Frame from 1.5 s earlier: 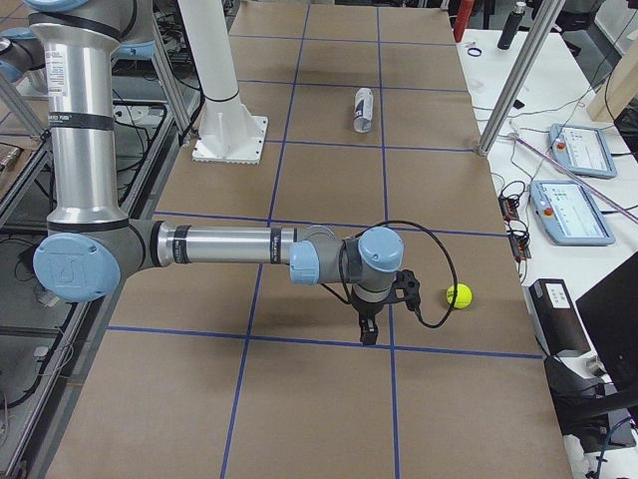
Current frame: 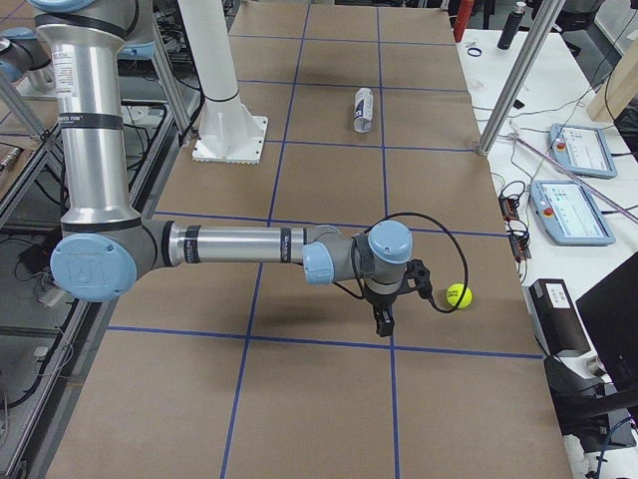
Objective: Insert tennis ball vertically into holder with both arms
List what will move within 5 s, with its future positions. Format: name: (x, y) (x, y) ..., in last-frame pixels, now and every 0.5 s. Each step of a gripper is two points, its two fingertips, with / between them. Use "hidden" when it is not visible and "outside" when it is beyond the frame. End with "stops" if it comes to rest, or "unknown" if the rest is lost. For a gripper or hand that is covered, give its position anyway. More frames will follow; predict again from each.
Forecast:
robot's left gripper: outside outside/(380, 2) (405, 16)/(392, 23) (408, 51)/(390, 60) (387, 86)/(366, 91) (377, 102)/(355, 104) (374, 112)/(353, 115) (372, 119)/(351, 121) (371, 123)/(350, 125) (368, 126)/(348, 127) (367, 127)/(349, 128)

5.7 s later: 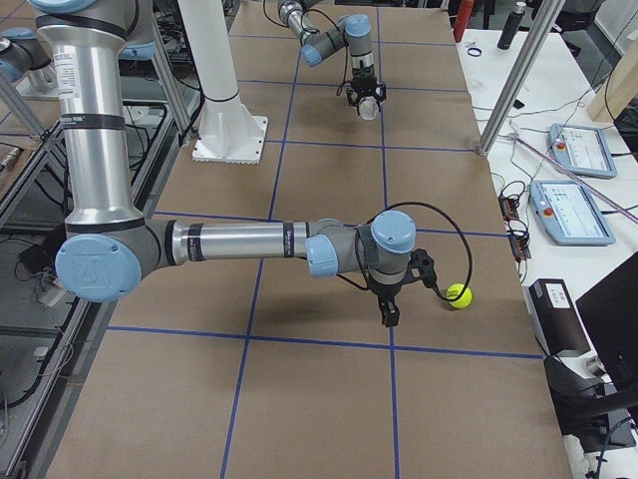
clear tennis ball can: (367, 103) (369, 102) (370, 104) (369, 110) (367, 116) (365, 120) (363, 121) stops
robot's left gripper: (378, 113)/(359, 116) (384, 103)/(365, 110) (390, 94)/(371, 99) (395, 87)/(376, 92) (386, 98)/(369, 103) (377, 107)/(359, 112) stops
robot's right gripper: (376, 290)/(386, 322) (377, 290)/(387, 321) (377, 289)/(387, 320) (379, 286)/(389, 318) (379, 283)/(390, 314) (381, 275)/(391, 306) (379, 258)/(385, 287) (377, 251)/(382, 280) (376, 251)/(381, 279) (364, 253)/(369, 280) (362, 246)/(366, 271)

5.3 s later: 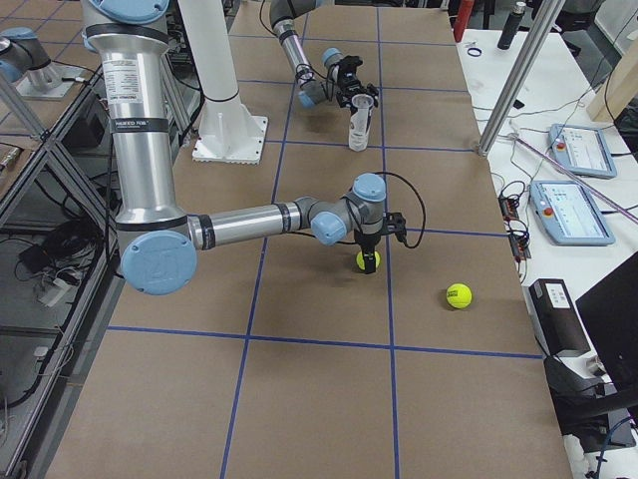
yellow tennis ball: (368, 259) (368, 259) (368, 259) (376, 232) (383, 185) (379, 147) (375, 108) (370, 94) (364, 123) (361, 139) (361, 143)
robot's right gripper: (364, 249)/(369, 272) (368, 249)/(373, 272) (367, 249)/(371, 269) (377, 218)/(381, 235) (387, 156)/(387, 172) (382, 105)/(379, 120) (376, 81)/(371, 94) (372, 84)/(367, 95) (370, 81)/(364, 96) (370, 82)/(364, 97) (387, 106)/(387, 123)

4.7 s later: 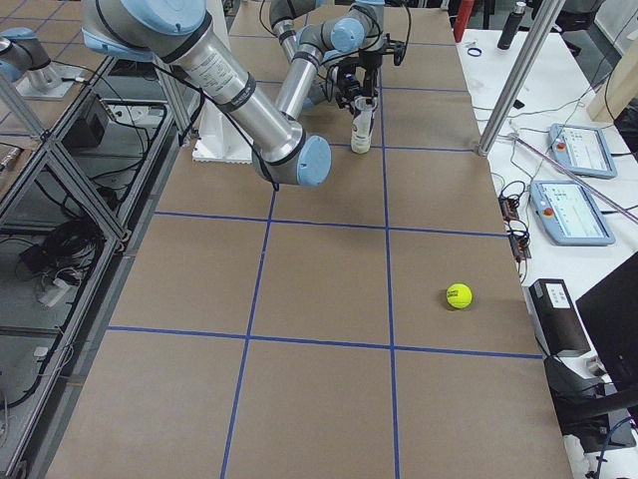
yellow tennis ball: (459, 295) (459, 295) (459, 295) (459, 295) (459, 295) (459, 295) (460, 279) (463, 245) (465, 211) (435, 169) (403, 128)
robot's right gripper: (373, 89)/(370, 104) (401, 120)/(404, 137) (446, 179)/(456, 199) (463, 236)/(475, 259) (461, 275)/(474, 298) (453, 284)/(467, 305) (454, 294)/(465, 310) (466, 263)/(474, 278) (461, 210)/(465, 226) (433, 150)/(432, 165) (397, 106)/(392, 120)

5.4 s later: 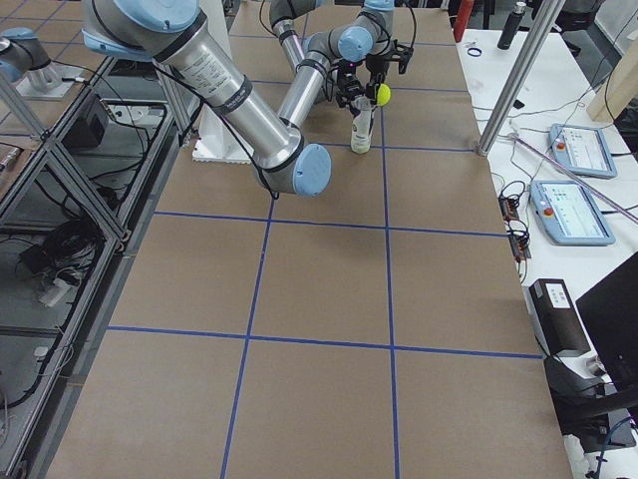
yellow tennis ball: (379, 95) (373, 94) (367, 93) (364, 109) (363, 128) stops
robot's left gripper: (375, 107)/(354, 114) (376, 108)/(354, 115) (376, 108)/(354, 115) (376, 108)/(355, 115) (376, 108)/(355, 114) (379, 102)/(358, 109) (380, 94)/(358, 100) (391, 74)/(370, 83) (403, 60)/(385, 70) (414, 34)/(397, 41) (415, 7)/(402, 15)
robot's right gripper: (380, 92)/(374, 105) (369, 91)/(363, 103) (366, 91)/(361, 103) (367, 85)/(360, 101) (370, 87)/(363, 104) (394, 113)/(393, 131) (416, 156)/(422, 176) (429, 207)/(440, 231) (409, 269)/(421, 299) (381, 296)/(389, 329) (376, 299)/(384, 332)

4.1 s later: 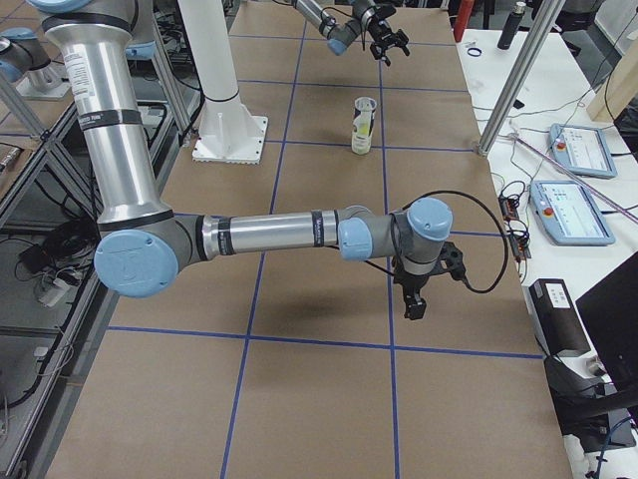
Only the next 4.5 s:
robot's left gripper: (407, 56)/(389, 66) (417, 22)/(401, 29) (408, 6)/(397, 14) outside/(372, 9) outside/(357, 1) outside stops
robot's right gripper: (398, 283)/(409, 314) (378, 298)/(386, 331) (375, 299)/(383, 332) (374, 300)/(381, 334) (372, 302)/(379, 335) (369, 303)/(376, 337) stops

